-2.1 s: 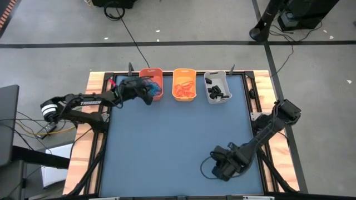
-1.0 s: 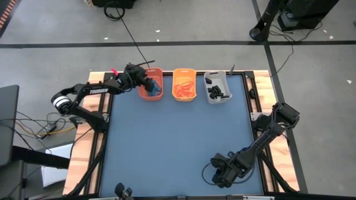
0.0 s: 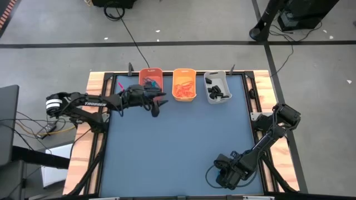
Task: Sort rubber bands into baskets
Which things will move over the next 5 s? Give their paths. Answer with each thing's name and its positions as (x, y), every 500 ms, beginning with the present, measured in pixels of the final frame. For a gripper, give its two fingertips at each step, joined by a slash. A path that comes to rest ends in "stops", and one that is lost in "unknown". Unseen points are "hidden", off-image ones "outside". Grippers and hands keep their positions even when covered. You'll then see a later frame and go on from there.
blue rubber band: hidden hidden (218, 171) hidden (180, 123) (175, 119) (172, 112) (155, 87) (151, 86) stops
robot's left gripper: (166, 94)/(168, 101) (165, 94)/(167, 100) (166, 95)/(167, 102) (173, 107)/(173, 114) (177, 118)/(176, 125) (178, 119)/(177, 125) (175, 113)/(175, 113) (159, 90)/(159, 90) (152, 87)/(154, 90) (146, 88)/(150, 94) (133, 105)/(132, 111)
robot's right gripper: (222, 173)/(224, 169) (223, 172)/(225, 169) (216, 160)/(216, 160) (197, 133)/(197, 133) (182, 119)/(182, 119) (179, 114)/(179, 114) (179, 115)/(180, 113) (186, 118)/(189, 113) (188, 118)/(192, 112) (193, 117)/(196, 111) (210, 119)/(211, 118)

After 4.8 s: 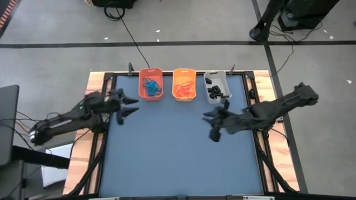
robot's left gripper: (139, 101)/(140, 108) (137, 107)/(136, 114) (140, 114)/(139, 121) (136, 114)/(135, 118) (135, 115)/(135, 116) (136, 115)/(136, 115) (138, 117)/(138, 117) stops
robot's right gripper: (201, 120)/(202, 115) (219, 119)/(219, 119) (223, 121)/(223, 121) (222, 119)/(222, 119) (220, 116)/(220, 116) stops

